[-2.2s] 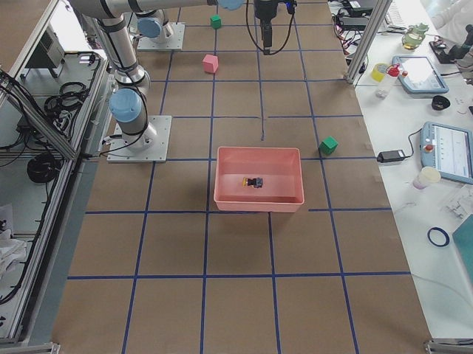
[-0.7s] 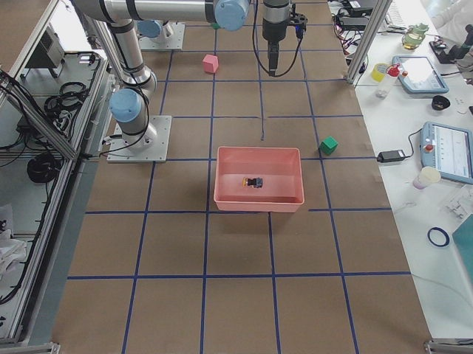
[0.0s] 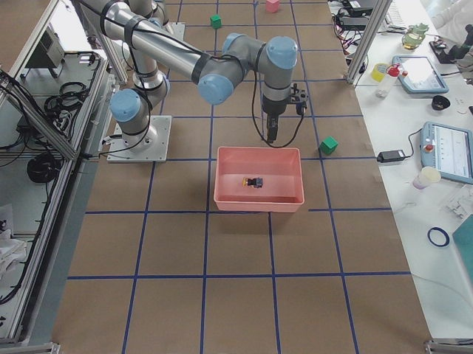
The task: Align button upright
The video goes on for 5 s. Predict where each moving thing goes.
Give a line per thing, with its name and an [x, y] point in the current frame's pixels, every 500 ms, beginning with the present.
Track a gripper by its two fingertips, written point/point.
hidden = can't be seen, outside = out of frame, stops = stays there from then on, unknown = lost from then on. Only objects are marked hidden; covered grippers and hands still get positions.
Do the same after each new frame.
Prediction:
black push button with yellow cap: [253, 182] [253, 182] [253, 182] [253, 182] [253, 182] [253, 182] [253, 182] [253, 182] [253, 182] [253, 182] [258, 167]
robot's right gripper: [270, 121]/[270, 140] [267, 144]/[266, 163] [266, 146]/[266, 165] [266, 153]/[266, 172] [265, 163]/[264, 182] [264, 169]/[263, 187] [264, 170]/[262, 189] [263, 171]/[262, 189] [260, 172]/[259, 190] [257, 174]/[256, 189] [257, 177]/[256, 185]

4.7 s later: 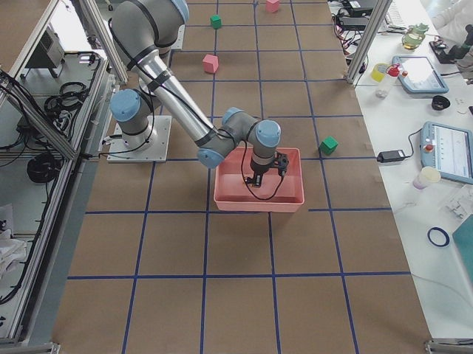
black push button with yellow cap: [253, 181] [261, 161] [269, 140] [275, 114] [273, 76] [267, 61] [263, 59] [260, 61] [258, 63] stops
robot's right gripper: [256, 177]/[255, 187] [258, 174]/[257, 182] [268, 153]/[268, 162] [280, 114]/[281, 122] [277, 74]/[278, 81] [270, 58]/[270, 64] [263, 55]/[263, 61] [263, 59]/[262, 65] [260, 62]/[260, 68] [259, 62]/[258, 68] [260, 54]/[260, 64]

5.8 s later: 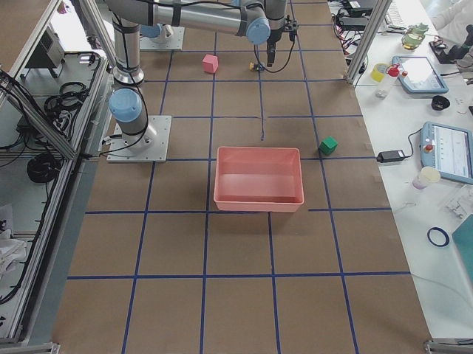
black push button with yellow cap: [257, 66] [257, 66] [257, 66] [257, 66] [257, 66] [257, 66] [257, 66] [259, 64] [262, 60] stops
robot's left gripper: outside outside [252, 3]/[252, 14] [249, 24]/[251, 35] [245, 37]/[248, 47] [244, 51]/[247, 60] [247, 60]/[248, 69] [249, 64]/[249, 71] [252, 63]/[252, 67] [255, 58]/[257, 61] [250, 56]/[254, 59]
robot's right gripper: [270, 54]/[270, 68] [253, 48]/[253, 63] [247, 40]/[247, 54] stops

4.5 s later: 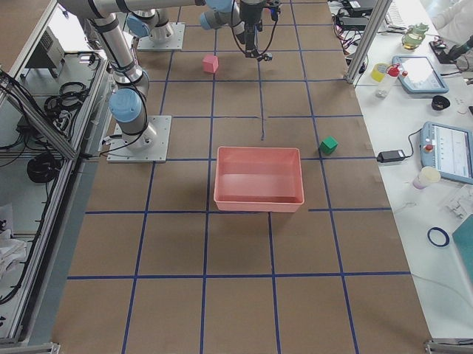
black push button with yellow cap: [265, 57] [263, 58] [262, 60] [262, 64] [262, 69] [262, 72] stops
robot's left gripper: [255, 57]/[257, 61] [250, 56]/[254, 59] [251, 57]/[258, 58] [254, 62]/[261, 64] [254, 69]/[262, 70] [252, 68]/[263, 71] [254, 59]/[268, 62] [257, 32]/[271, 35] [252, 2]/[263, 8] outside outside

